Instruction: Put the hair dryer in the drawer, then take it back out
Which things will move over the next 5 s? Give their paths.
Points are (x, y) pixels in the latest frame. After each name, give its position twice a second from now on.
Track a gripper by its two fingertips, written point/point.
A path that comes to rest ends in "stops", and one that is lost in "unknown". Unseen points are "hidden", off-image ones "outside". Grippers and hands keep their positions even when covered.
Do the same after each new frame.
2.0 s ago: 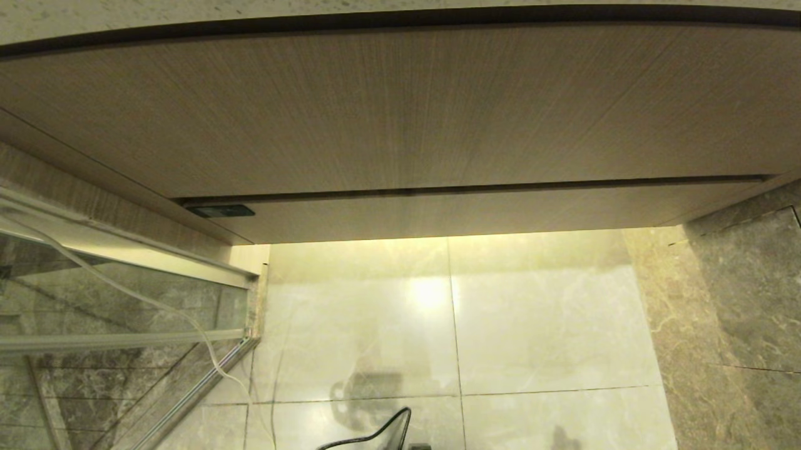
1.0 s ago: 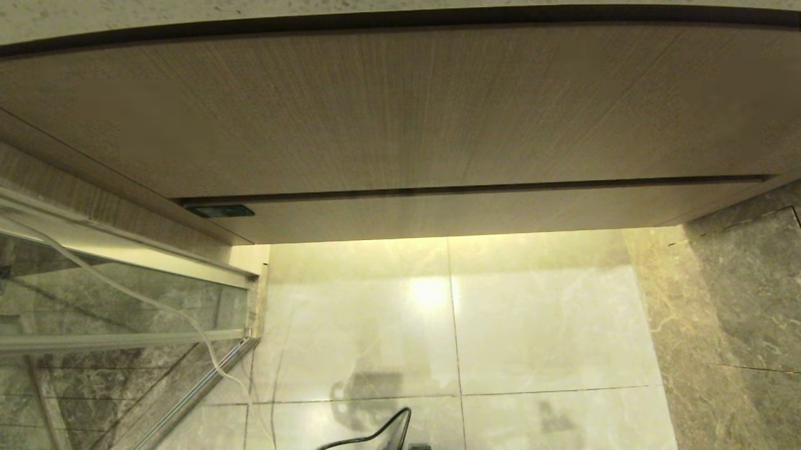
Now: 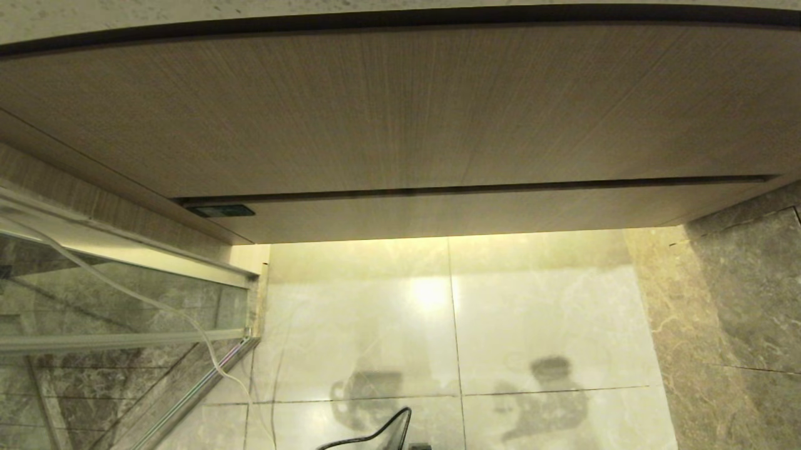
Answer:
robot's right gripper: outside outside (706, 331)/(705, 328) (584, 287)/(584, 285) (526, 268)/(524, 251) (528, 269)/(526, 219) (515, 267)/(518, 207) (500, 254)/(508, 193) (494, 253)/(503, 193) (490, 244)/(502, 185) (489, 239)/(502, 182)

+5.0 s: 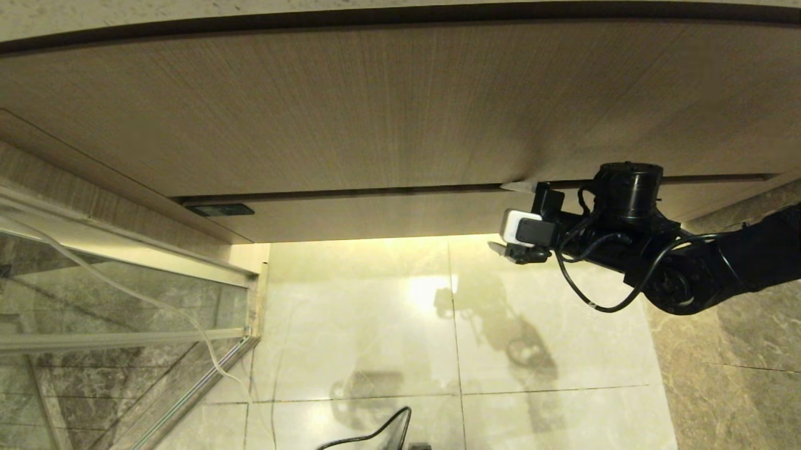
light wooden drawer: (468, 210) (468, 210) (468, 212) (468, 216) (468, 225) (469, 247) (469, 241) (469, 238) (469, 239) (470, 246) (471, 260)
robot's right gripper: (489, 239)/(502, 182) (489, 241)/(502, 185) (501, 261)/(509, 207) (507, 270)/(514, 216) (516, 284)/(518, 228) (535, 307)/(530, 247) (574, 309)/(561, 244) (593, 316)/(580, 247) (581, 308)/(573, 241) (592, 326)/(579, 258) (640, 346)/(620, 262)

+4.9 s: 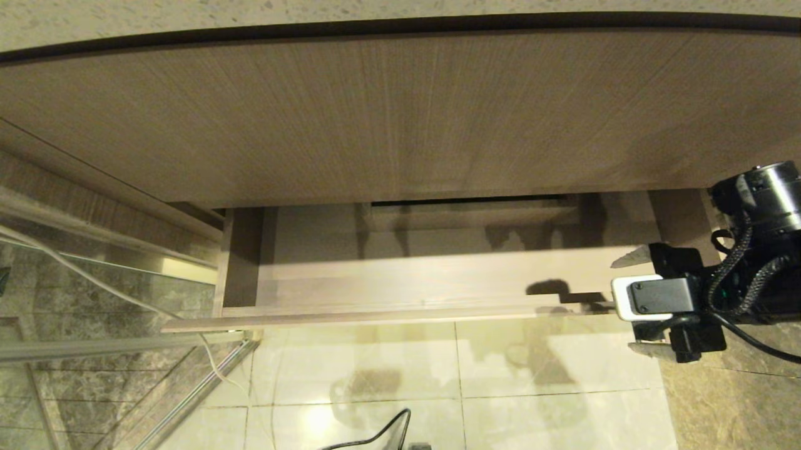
light wooden drawer: (471, 255) (472, 274) (473, 294) (474, 308) (475, 317) stops
robot's right gripper: (628, 343)/(608, 264) (678, 346)/(664, 252) (777, 292)/(779, 270) outside stops

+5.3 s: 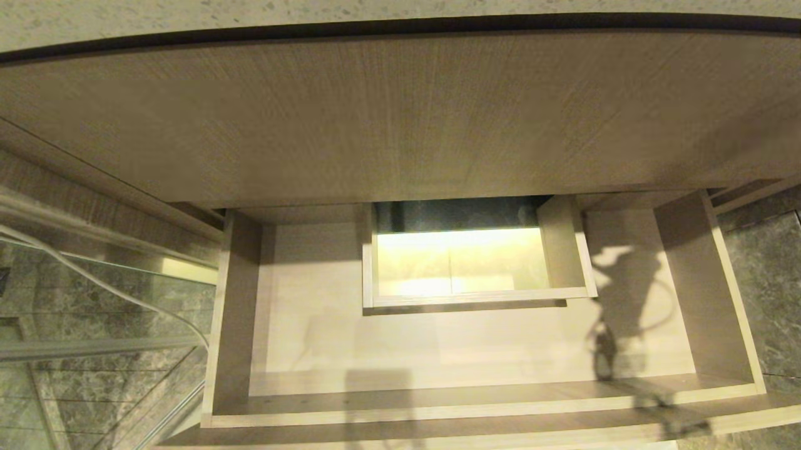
white hair dryer: hidden hidden hidden hidden hidden hidden (790, 432) (774, 370) (733, 369) (712, 335) (692, 295)

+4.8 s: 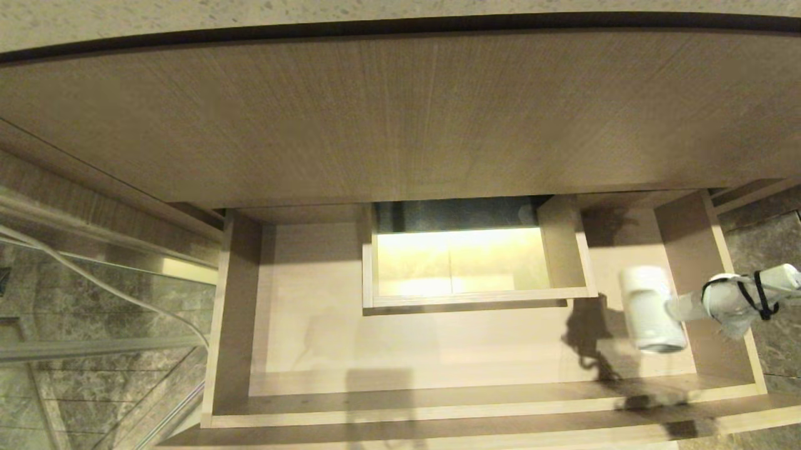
white hair dryer: (698, 305) (682, 281) (667, 254) (654, 291) (647, 261) (654, 281) (663, 311) (668, 326) stops
robot's right gripper: outside outside (795, 243)/(798, 239) (761, 256)/(764, 252) (750, 261)/(752, 257) (744, 287)/(749, 274) (738, 304)/(759, 258) (768, 320)/(798, 262) (795, 338)/outside (787, 341)/(788, 340) (769, 377)/(791, 345)

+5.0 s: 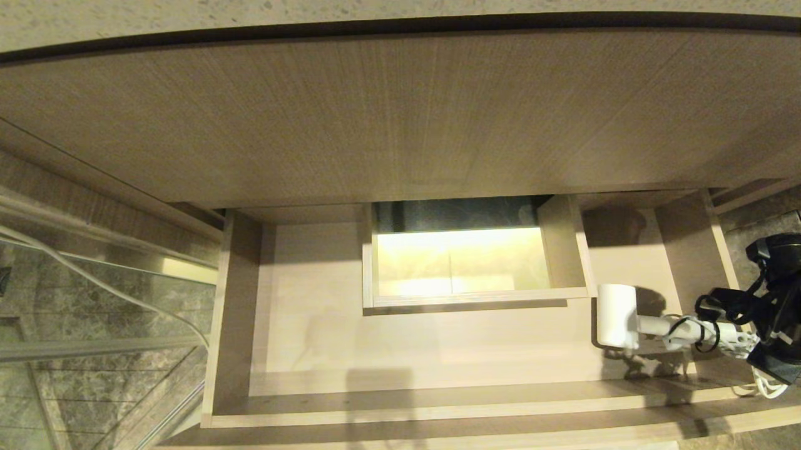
white hair dryer: (668, 326) (666, 326) (666, 326) (664, 326) (656, 325) (637, 321) (631, 320) stops
robot's right gripper: (769, 377)/(791, 345) (756, 393)/(787, 352) (739, 385)/(775, 343) (738, 365)/(756, 346) (734, 347)/(735, 347) (691, 331)/(692, 330) (694, 335)/(695, 334) (696, 347)/(714, 324) (715, 345)/(739, 314) (789, 320)/(790, 318) outside

